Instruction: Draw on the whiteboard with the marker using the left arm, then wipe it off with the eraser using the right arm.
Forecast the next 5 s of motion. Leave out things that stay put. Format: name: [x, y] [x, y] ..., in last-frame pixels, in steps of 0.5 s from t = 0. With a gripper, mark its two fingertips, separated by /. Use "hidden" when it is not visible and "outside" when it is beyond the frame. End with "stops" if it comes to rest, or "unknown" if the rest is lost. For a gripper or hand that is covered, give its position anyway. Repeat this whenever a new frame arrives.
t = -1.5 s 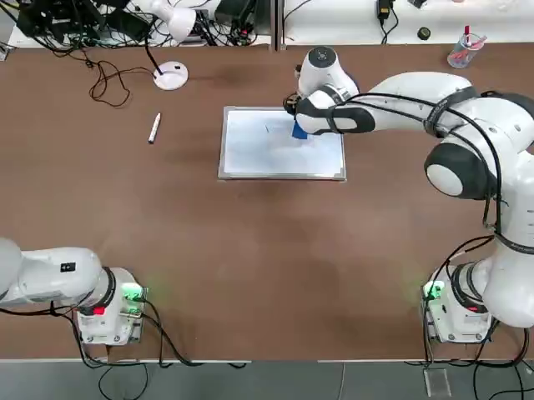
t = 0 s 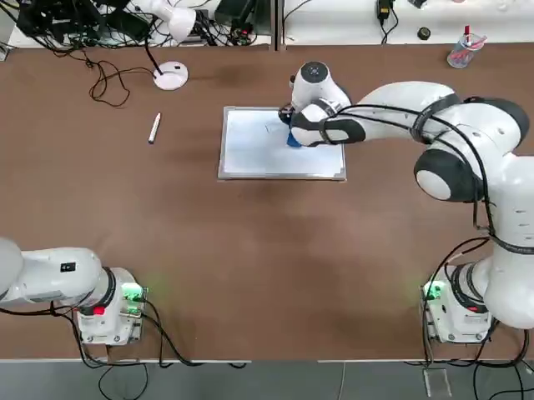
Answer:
blue eraser: [296, 133] [285, 137] [276, 135] [267, 135] [259, 138] [250, 142] [272, 121] [313, 97] [363, 96] [414, 95] [447, 101]
right gripper: [287, 128]/[305, 133] [276, 132]/[294, 137] [267, 129]/[285, 135] [259, 129]/[276, 136] [251, 132]/[268, 139] [243, 135]/[259, 143] [264, 115]/[282, 120] [303, 93]/[323, 94] [353, 93]/[372, 91] [404, 93]/[424, 87] [436, 99]/[456, 94]

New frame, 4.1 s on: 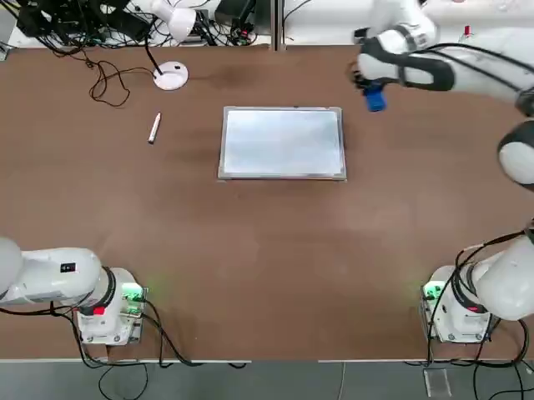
blue eraser: [373, 96] [425, 95] [452, 102] [463, 112] [452, 122] [447, 126] stops
right gripper: [363, 93]/[382, 90] [414, 93]/[434, 87] [441, 100]/[461, 96] [453, 110]/[472, 107] [443, 120]/[461, 118] [439, 124]/[457, 123] [436, 124]/[461, 123] [431, 113]/[460, 112] [424, 95]/[455, 95] [429, 75]/[462, 74] [452, 49]/[488, 47]

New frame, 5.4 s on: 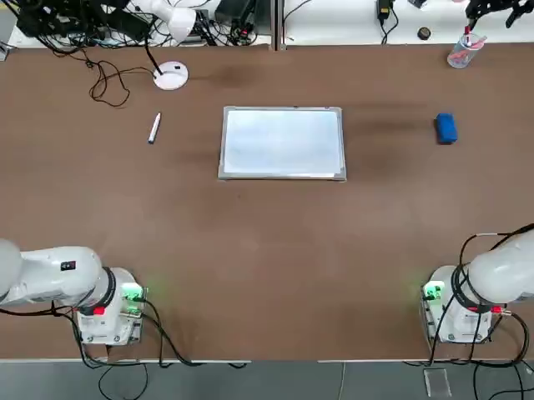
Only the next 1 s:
right gripper: [470, 28]/[508, 26] [476, 12]/[515, 13] [480, 2]/[520, 6]

